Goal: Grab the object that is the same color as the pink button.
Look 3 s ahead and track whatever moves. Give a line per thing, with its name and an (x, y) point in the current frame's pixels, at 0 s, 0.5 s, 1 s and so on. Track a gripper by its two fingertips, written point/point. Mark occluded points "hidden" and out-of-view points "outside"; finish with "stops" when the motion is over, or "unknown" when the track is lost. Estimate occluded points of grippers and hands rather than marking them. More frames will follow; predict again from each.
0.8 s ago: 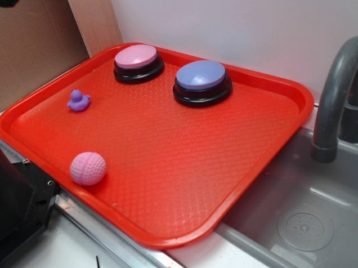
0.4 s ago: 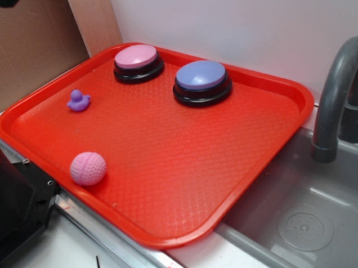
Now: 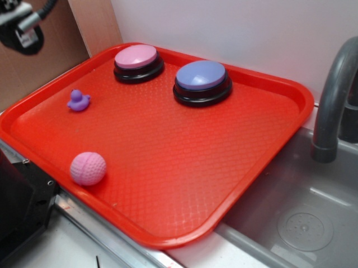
pink dimpled ball: (88, 169) (88, 169) (88, 169) (87, 159) (82, 111) (77, 62) (74, 33)
robot's right gripper: (6, 34)/(35, 47) (30, 95)/(57, 112) (66, 143)/(90, 160) (89, 164)/(111, 183) (89, 171)/(104, 183) (87, 92)/(100, 98) (80, 28)/(93, 32)

